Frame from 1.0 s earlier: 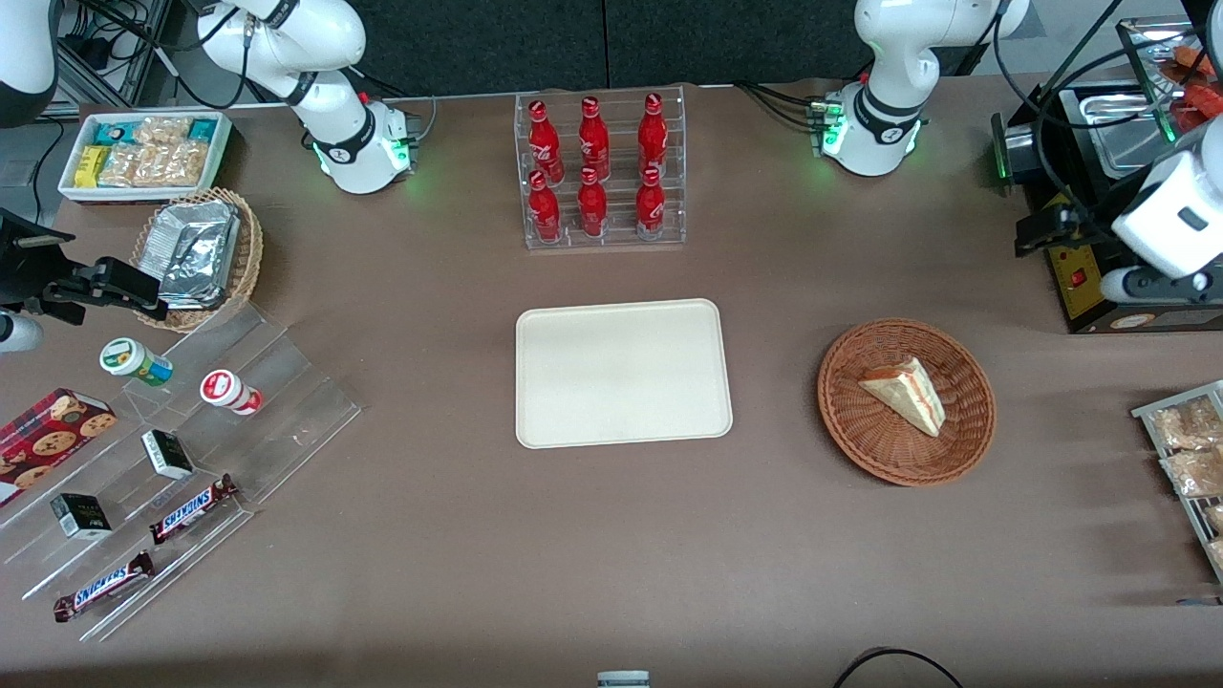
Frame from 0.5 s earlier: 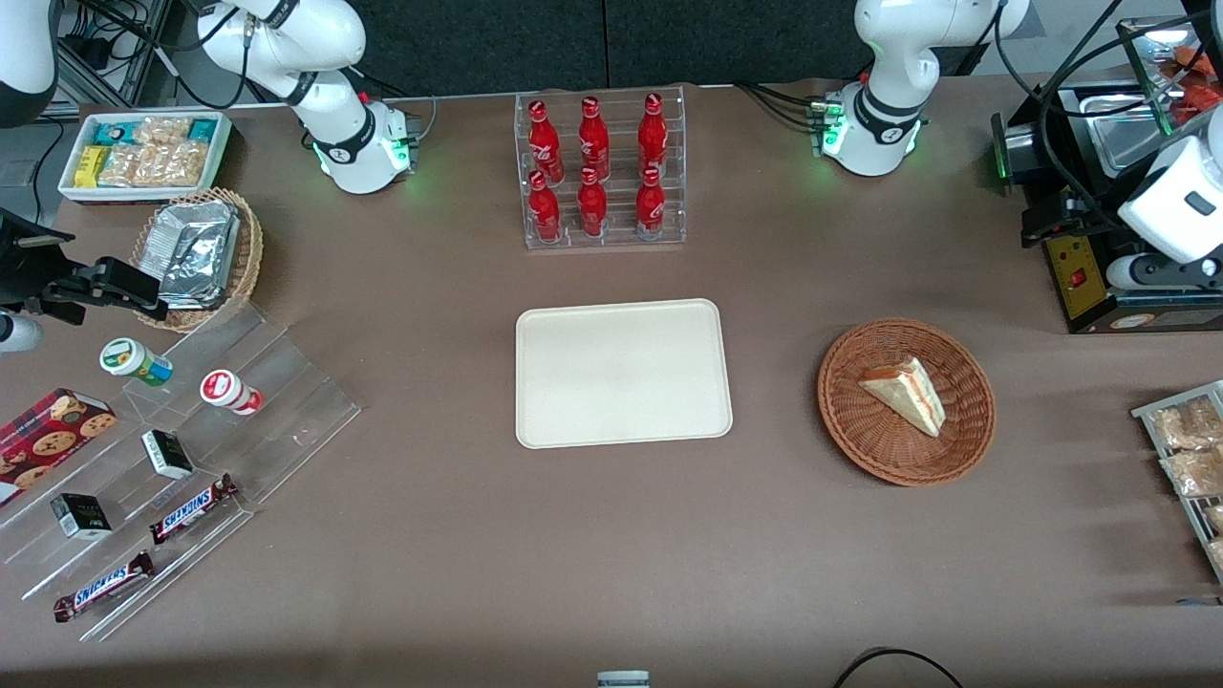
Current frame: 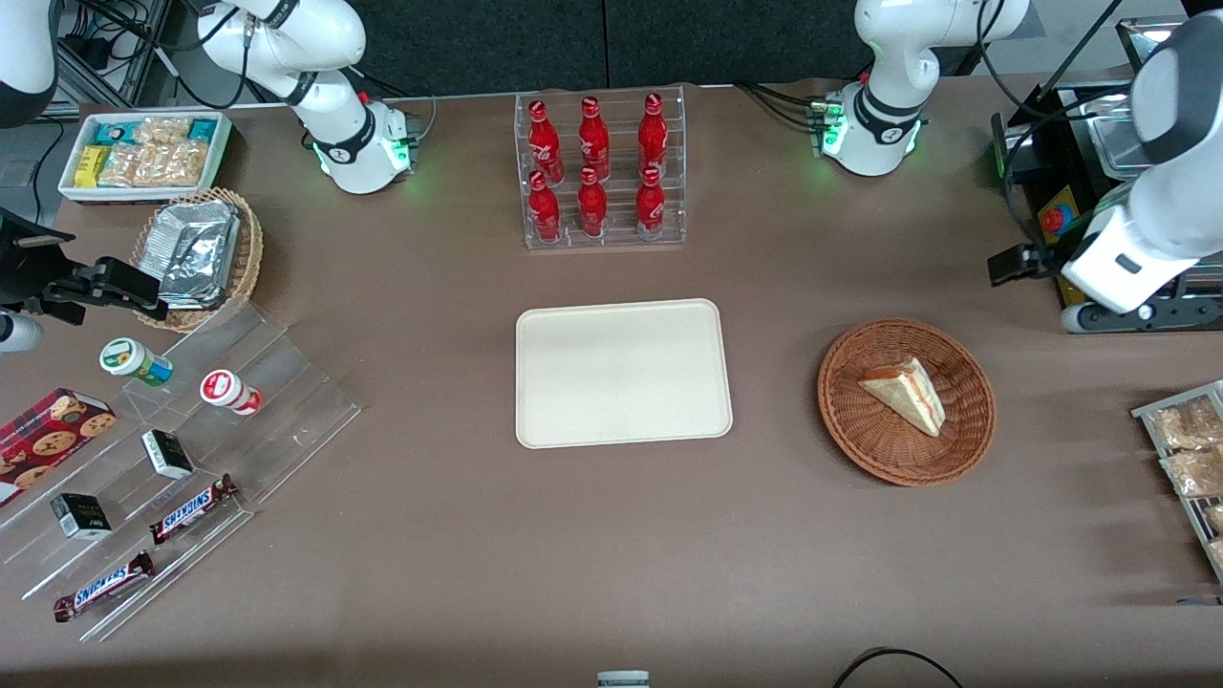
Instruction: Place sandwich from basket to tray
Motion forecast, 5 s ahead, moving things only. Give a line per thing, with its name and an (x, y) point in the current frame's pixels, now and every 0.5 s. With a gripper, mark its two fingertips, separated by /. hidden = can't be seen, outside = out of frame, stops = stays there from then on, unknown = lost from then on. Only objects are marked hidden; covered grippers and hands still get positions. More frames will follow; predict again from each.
triangular sandwich: (906, 394) (906, 394) (906, 394) (906, 394) (906, 394) (906, 394) (906, 393) (904, 386) (896, 357) (769, 334) (684, 334)
gripper: (995, 281)/(1068, 275) (955, 329)/(1010, 308) (940, 363)/(983, 333) (913, 390)/(951, 359) (903, 394)/(939, 362) (898, 391)/(932, 360) (897, 387)/(908, 375) (906, 373)/(912, 368) (891, 335)/(898, 331) (761, 295)/(770, 293) (672, 300)/(680, 300)

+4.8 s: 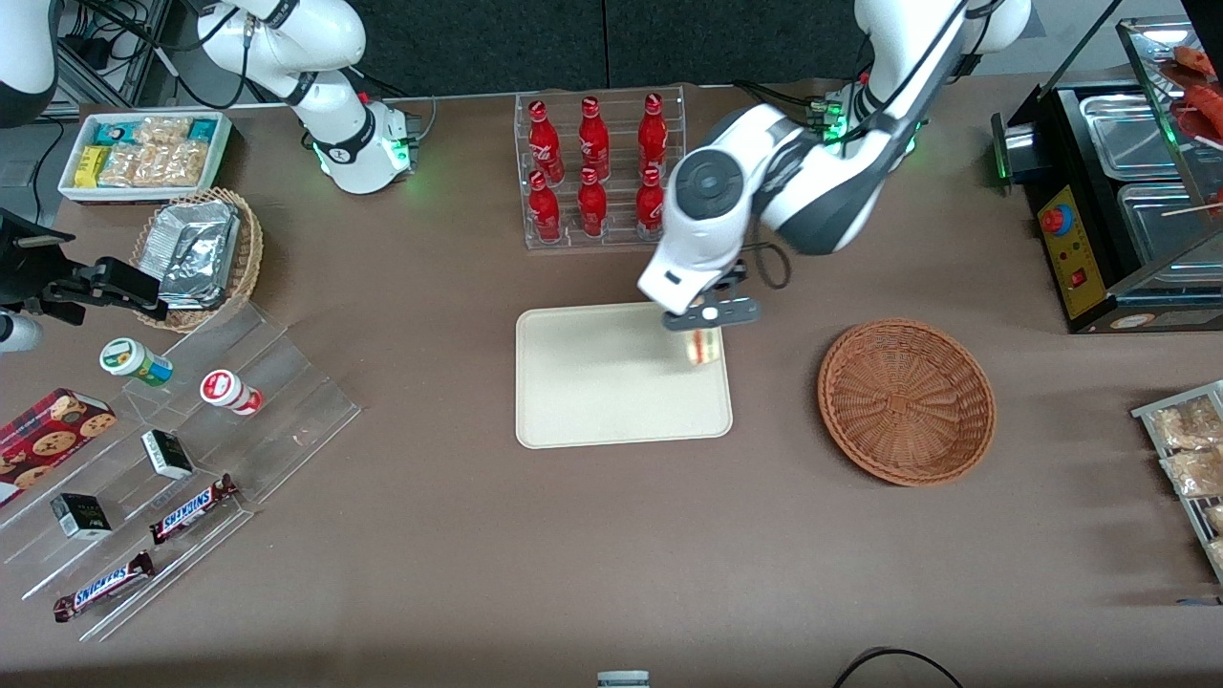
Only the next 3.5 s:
triangular sandwich: (701, 333) (655, 336) (627, 342) stops
gripper: (694, 296)/(702, 294) (649, 307)/(657, 307) (621, 315)/(628, 315) (618, 323)/(625, 323) (606, 329)/(646, 325) (644, 328)/(701, 314) (724, 305)/(789, 286) (845, 283)/(920, 269)

